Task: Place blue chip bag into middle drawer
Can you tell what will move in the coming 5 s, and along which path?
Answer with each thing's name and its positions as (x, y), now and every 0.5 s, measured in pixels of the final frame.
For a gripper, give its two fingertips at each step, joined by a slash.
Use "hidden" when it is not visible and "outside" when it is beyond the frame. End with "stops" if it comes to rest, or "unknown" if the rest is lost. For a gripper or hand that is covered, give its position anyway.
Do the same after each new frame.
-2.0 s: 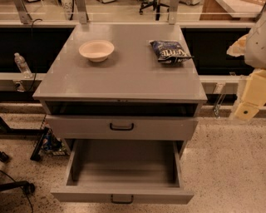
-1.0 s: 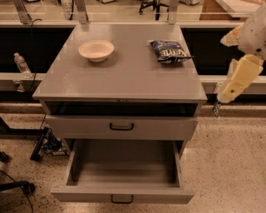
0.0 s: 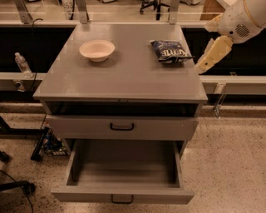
robot gripper with yellow fingers: (197, 71)/(205, 27) (189, 67)/(201, 26) (177, 64)/(193, 26) (171, 63)/(187, 27) (166, 64)/(182, 32) (164, 63)/(177, 36) (163, 61)/(172, 41) (164, 55)/(167, 50) (165, 48)/(166, 44) (164, 43)/(165, 39) (163, 46)/(164, 42)

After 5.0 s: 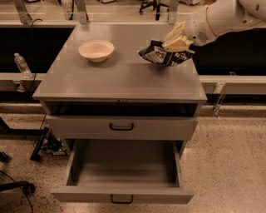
blue chip bag: (166, 54) (159, 63) (154, 82) (147, 98) (145, 113) (141, 120) (140, 127) (135, 140) (130, 151) (129, 152) (126, 154)
robot gripper with yellow fingers: (163, 46)/(164, 42) (160, 52)/(160, 47) (159, 69)/(159, 63) (153, 84)/(152, 77) (148, 98)/(147, 92) (142, 110)/(142, 105) (142, 118)/(141, 113) (138, 133)/(137, 128) (133, 145)/(131, 140) (132, 145)/(130, 141) (129, 148)/(128, 144)

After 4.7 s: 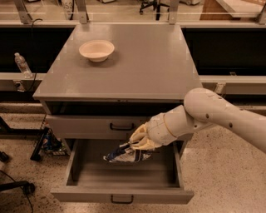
blue chip bag: (129, 153) (125, 154) (121, 157) (117, 160) (114, 164) (112, 167) (111, 165) (111, 164) (112, 166) (113, 167) (114, 169)
robot gripper with yellow fingers: (131, 146)/(130, 142) (128, 149)/(127, 145) (124, 152)/(123, 148) (120, 156)/(119, 153) (117, 162)/(116, 158) (115, 167)/(114, 163) (115, 169)/(114, 165) (115, 171)/(114, 167) (119, 175)/(115, 162) (125, 182)/(118, 154) (130, 189)/(120, 146)

